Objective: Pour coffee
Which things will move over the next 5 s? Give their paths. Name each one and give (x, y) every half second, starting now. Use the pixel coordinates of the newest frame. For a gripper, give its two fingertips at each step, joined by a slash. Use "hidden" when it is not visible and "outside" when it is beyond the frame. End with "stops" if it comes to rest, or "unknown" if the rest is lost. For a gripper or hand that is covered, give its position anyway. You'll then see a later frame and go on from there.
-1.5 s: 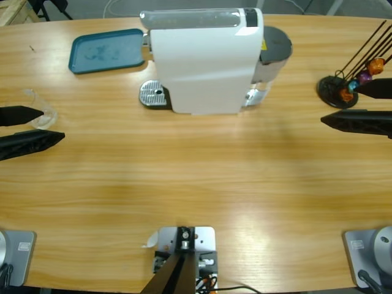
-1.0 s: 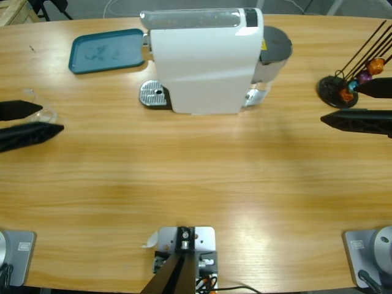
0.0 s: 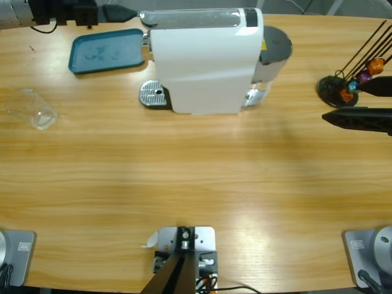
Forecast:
silver coffee machine lever: (190, 19) (205, 15) (220, 10) (235, 6) stops
orange coffee capsule: (375, 66) (375, 66) (375, 66) (375, 66) (375, 66) (375, 66) (376, 66) (377, 64) (380, 60) hidden (316, 38)
robot's left gripper: (121, 4)/outside (127, 6)/(127, 3) (135, 6)/(135, 6) outside outside (35, 59)/(72, 91) (37, 47)/(76, 77) (40, 43)/(79, 71) (40, 41)/(79, 69) (48, 41)/(86, 68) (47, 48)/(85, 76)
robot's right gripper: (345, 117)/(376, 90) (345, 117)/(376, 90) (345, 117)/(376, 90) (344, 117)/(375, 90) (351, 102)/(387, 82) (384, 80)/outside (376, 71)/outside (385, 70)/(385, 70) (387, 69)/(387, 69) outside (358, 42)/(358, 42)

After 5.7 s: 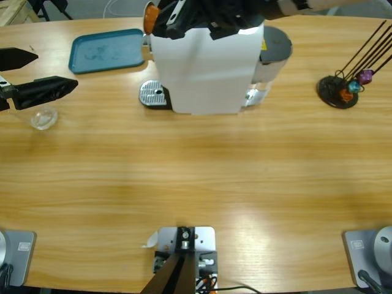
orange coffee capsule: (153, 19) (167, 5) hidden hidden (154, 17) (158, 11) (165, 10) (170, 12) (173, 13) hidden hidden
robot's left gripper: (13, 50)/(51, 78) (19, 64)/(55, 90) (20, 66)/(57, 91) (19, 71)/(55, 97) (20, 70)/(56, 95) (23, 77)/(58, 101) (24, 77)/(59, 100) (23, 75)/(58, 98) (24, 76)/(59, 98) (27, 77)/(61, 99) (26, 73)/(61, 94)
robot's right gripper: (174, 12)/(174, 12) outside outside outside outside (175, 0)/(175, 0) (180, 3)/(180, 3) outside (183, 11)/(184, 3) (179, 16)/outside (209, 12)/(209, 12)

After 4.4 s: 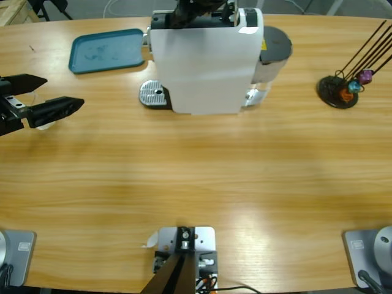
silver coffee machine lever: (235, 6) (235, 6) (235, 6) (231, 7) (213, 9) (195, 11) (189, 13) (189, 15) (190, 18) stops
robot's left gripper: (27, 77)/(61, 99) (26, 73)/(61, 95) (25, 74)/(59, 94) (24, 76)/(58, 95) (17, 84)/(50, 104) (10, 87)/(41, 106) (10, 87)/(42, 107) (10, 88)/(42, 107) (0, 83)/(35, 99) outside outside/(5, 102)
robot's right gripper: (180, 31)/outside (185, 0)/(185, 0) outside outside outside outside (163, 6)/(163, 6) (167, 21)/(167, 21) (148, 20)/outside (270, 94)/(313, 61) (291, 141)/(327, 109)

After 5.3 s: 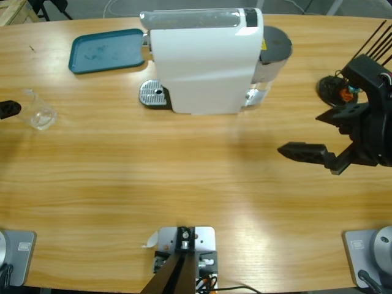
clear glass cup: (32, 109) (30, 103) (28, 97) (26, 94) stops
robot's left gripper: outside/(11, 104) outside/(26, 97) (17, 108)/(25, 106) outside/(40, 105) outside/(9, 88) outside/(22, 97) outside/(20, 93) outside/(18, 86) outside/(25, 85) outside/(30, 83) (18, 81)/(18, 81)
robot's right gripper: (297, 151)/(334, 120) (285, 146)/(323, 119) (283, 147)/(320, 120) (281, 148)/(318, 121) (268, 143)/(305, 119) (262, 146)/(298, 122) (252, 148)/(287, 125) (247, 145)/(282, 124) stops

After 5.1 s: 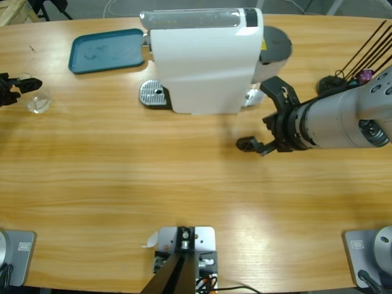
clear glass cup: (28, 94) (57, 88) (85, 83) (111, 79) (129, 79) (144, 79) (144, 79) (145, 80) stops
robot's left gripper: (18, 82)/(18, 82) (36, 79)/(36, 79) (63, 68)/(63, 68) (107, 70)/(107, 70) (131, 67)/(131, 67) (143, 63)/(143, 63) (143, 64)/(143, 64) (143, 64)/(143, 64) (145, 65)/(145, 65) (142, 52)/(148, 86) (129, 48)/(135, 83)
robot's right gripper: (247, 146)/(282, 126) (253, 125)/(291, 104) (270, 129)/(309, 107) (304, 125)/(345, 102) (307, 121)/(348, 100) (307, 120)/(348, 99) (306, 119)/(347, 99) (305, 121)/(346, 101) (302, 123)/(343, 102) stops

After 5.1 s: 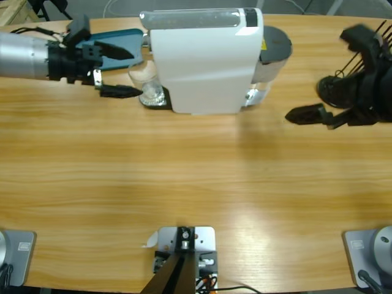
robot's left gripper: (122, 49)/(129, 86) (70, 55)/(91, 86) (72, 73)/(93, 98) (76, 71)/(97, 97) (81, 75)/(101, 101) (81, 76)/(101, 101) (82, 76)/(102, 102) (82, 76)/(102, 102) (83, 77)/(102, 102) (83, 77)/(103, 103) (82, 73)/(102, 98)
robot's right gripper: (302, 116)/(343, 95) outside outside outside outside outside outside (245, 6)/outside outside outside outside

